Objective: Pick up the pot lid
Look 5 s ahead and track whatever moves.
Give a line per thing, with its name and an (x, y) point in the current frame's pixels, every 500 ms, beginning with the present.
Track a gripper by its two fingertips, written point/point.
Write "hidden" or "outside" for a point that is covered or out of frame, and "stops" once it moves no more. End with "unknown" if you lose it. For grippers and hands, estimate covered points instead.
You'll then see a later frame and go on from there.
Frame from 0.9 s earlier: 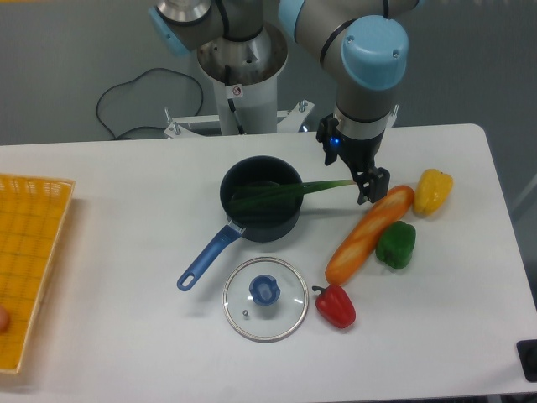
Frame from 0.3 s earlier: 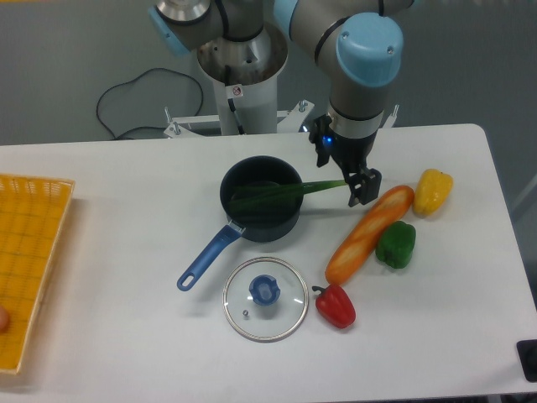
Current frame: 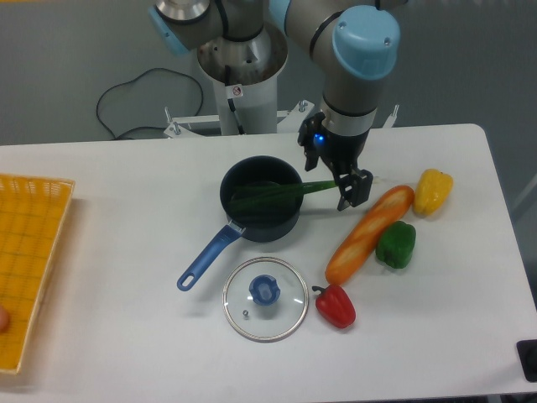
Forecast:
gripper: (342, 206)/(311, 170) (338, 210)/(303, 178) (316, 237)/(282, 205) (280, 288)/(260, 249) (280, 302)/(263, 261) (277, 310)/(261, 269) (273, 309)/(258, 268) (271, 312)/(257, 271) (267, 311)/(256, 276) stops

